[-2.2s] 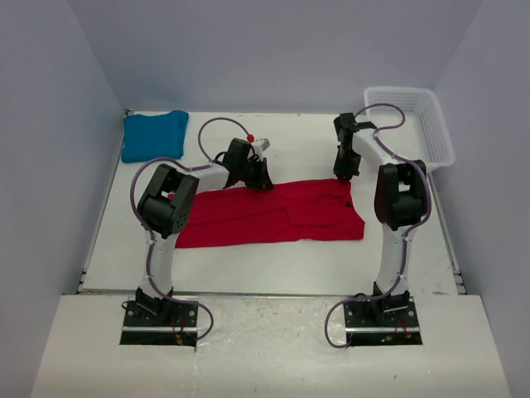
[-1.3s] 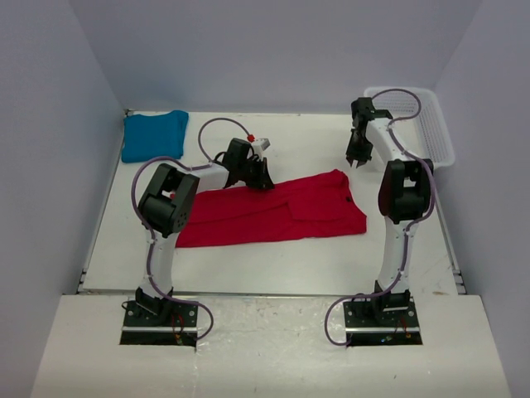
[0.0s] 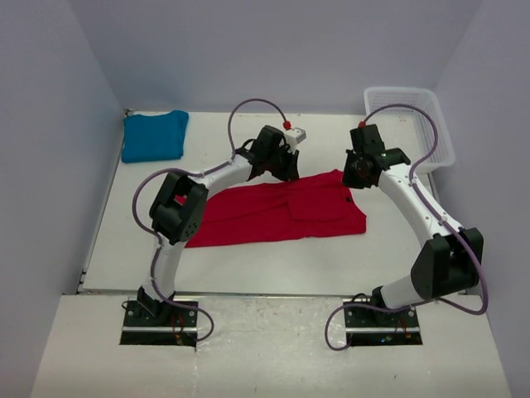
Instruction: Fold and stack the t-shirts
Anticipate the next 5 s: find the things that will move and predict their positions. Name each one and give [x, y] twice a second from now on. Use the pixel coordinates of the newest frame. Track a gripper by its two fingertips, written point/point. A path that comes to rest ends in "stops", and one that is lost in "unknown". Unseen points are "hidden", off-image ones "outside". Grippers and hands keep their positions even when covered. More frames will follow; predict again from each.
red t-shirt: [272, 211] [272, 211] [268, 207] [241, 193] [239, 192] [239, 192] [239, 192] [249, 196] [274, 208] [282, 214] [282, 214]
robot's left gripper: [298, 178]/[299, 178] [324, 187]/[324, 187] [325, 184]/[325, 184] [276, 143]/[277, 144] [263, 126]/[266, 126] [210, 213]/[210, 213] [204, 234]/[204, 234] [215, 242]/[215, 242] [297, 263]/[297, 263] [296, 243]/[296, 243] [278, 159]/[278, 159]
robot's right gripper: [346, 184]/[346, 184] [349, 184]/[349, 184] [346, 187]/[346, 187] [321, 206]/[321, 206] [311, 214]/[311, 214] [309, 211]/[309, 211] [310, 215]/[310, 215] [311, 215]/[311, 215] [327, 198]/[327, 198] [346, 190]/[346, 191] [338, 195]/[338, 195]

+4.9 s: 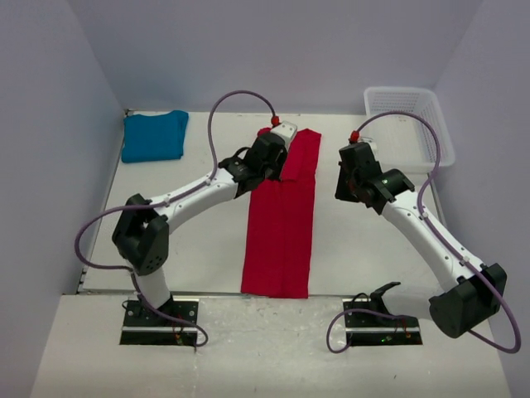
red t-shirt: [282, 214] [282, 214] [282, 209] [276, 198] [272, 194] [272, 193] [272, 193] [272, 193] [272, 193] [271, 194] [270, 199]
robot's left gripper: [278, 167]/[278, 167] [276, 160]/[276, 160] [279, 157]/[279, 157] [268, 146]/[268, 146] [262, 140]/[277, 145] [264, 142]/[282, 146] [229, 215]/[247, 216] [229, 250]/[245, 251] [243, 264]/[255, 265] [248, 268]/[249, 268] [244, 272]/[244, 272]
robot's right gripper: [341, 192]/[341, 192] [330, 209]/[330, 209] [320, 216]/[320, 216] [310, 220]/[310, 220] [304, 244]/[314, 246] [302, 263]/[310, 265] [304, 266]/[304, 266] [304, 266]/[304, 266] [305, 265]/[305, 265] [305, 266]/[305, 266] [303, 272]/[303, 272]

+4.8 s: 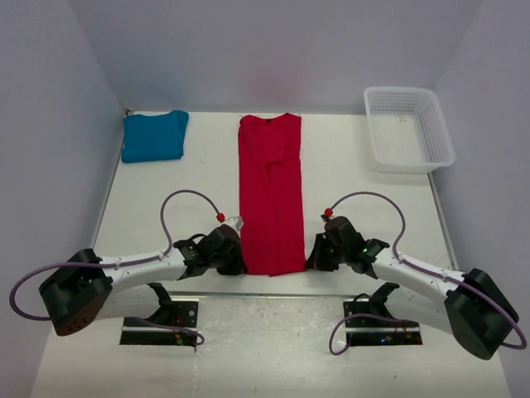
red t-shirt: [271, 196] [268, 201] [267, 206] [267, 190] [267, 178] [267, 174] [267, 172] stops
robot's left gripper: [246, 270]/[246, 270] [239, 276]/[239, 276] [235, 281]/[235, 281] [247, 241]/[247, 241] [243, 193]/[243, 193] [247, 182]/[247, 182] [242, 177]/[247, 177] [223, 142]/[244, 143] [252, 178]/[252, 178] [264, 172]/[264, 172] [262, 166]/[262, 166]
robot's right gripper: [305, 267]/[305, 267] [302, 272]/[302, 272] [301, 277]/[301, 277] [291, 238]/[291, 238] [292, 187]/[292, 187] [292, 182]/[292, 182] [291, 173]/[295, 173] [294, 158]/[318, 160] [290, 188]/[290, 188] [281, 201]/[281, 201] [282, 207]/[282, 207]

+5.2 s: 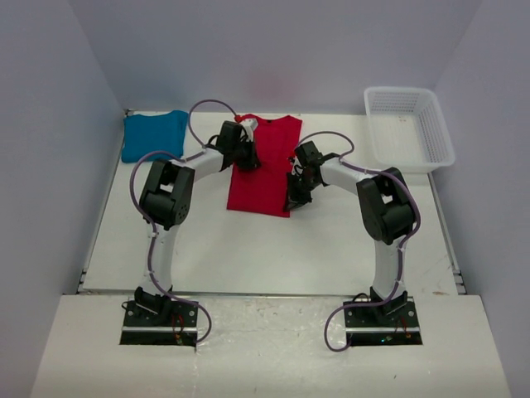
robot's left gripper: [260, 165]/[260, 165] [251, 159]/[251, 159] [245, 162]/[245, 162] [234, 152]/[234, 152] [220, 157]/[222, 157] [210, 185]/[213, 184] [210, 198]/[213, 197] [207, 199]/[211, 198] [211, 208]/[225, 204] [220, 210]/[234, 206] [227, 206]/[234, 203]
robot's right gripper: [284, 210]/[284, 210] [284, 212]/[284, 212] [283, 212]/[283, 212] [282, 213]/[282, 213] [284, 206]/[299, 206] [288, 219]/[297, 219] [283, 215]/[290, 216] [285, 215]/[286, 215] stops

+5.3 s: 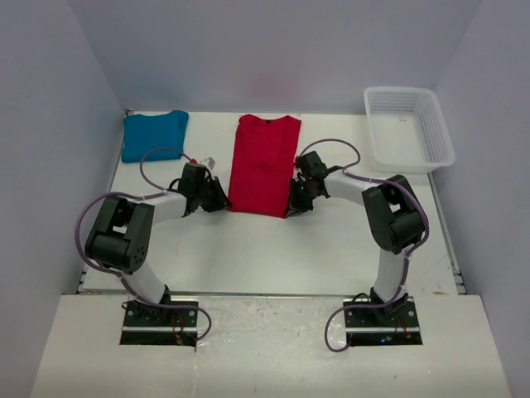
red t-shirt: [263, 167] [262, 170] [254, 194] [257, 208] [261, 214] [259, 212] [256, 194] [256, 186] [255, 177] stops
robot's left gripper: [230, 205]/[232, 205] [237, 214]/[237, 214] [246, 238]/[246, 238] [242, 259]/[242, 259] [242, 267]/[242, 267] [241, 251]/[241, 251] [227, 188]/[227, 188] [225, 165]/[225, 165] [219, 151]/[232, 150] [226, 148]/[227, 148] [242, 170]/[242, 170]
robot's right gripper: [285, 215]/[285, 215] [288, 217]/[288, 217] [297, 235]/[297, 235] [302, 246]/[302, 246] [304, 256]/[304, 256] [298, 246]/[298, 246] [281, 183]/[281, 183] [281, 160]/[281, 160] [286, 153]/[300, 156] [288, 152]/[288, 152] [276, 177]/[276, 177]

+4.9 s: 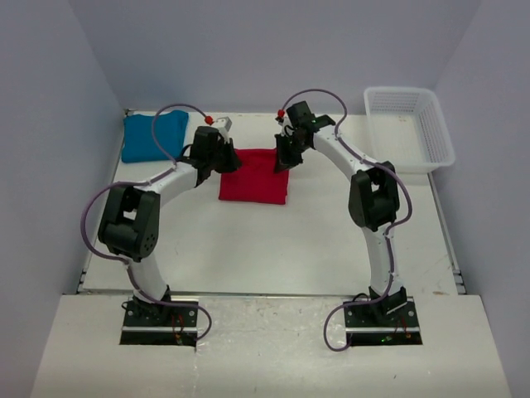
red t-shirt: [255, 177] [255, 181] [257, 204] [258, 235] [258, 235] [257, 235] [253, 235] stops
robot's left gripper: [241, 164]/[241, 164] [240, 183]/[240, 183] [242, 209]/[242, 209] [238, 241]/[238, 241] [244, 216]/[244, 216] [239, 220]/[239, 220] [225, 210]/[225, 210] [230, 210]/[230, 210] [229, 211]/[229, 211] stops
robot's right gripper: [275, 172]/[275, 172] [275, 187]/[275, 187] [281, 221]/[281, 221] [293, 247]/[293, 247] [280, 221]/[280, 221] [276, 239]/[276, 239] [272, 243]/[272, 243] [273, 244]/[273, 244] [264, 216]/[264, 216] [273, 215]/[273, 215] [278, 216]/[278, 216]

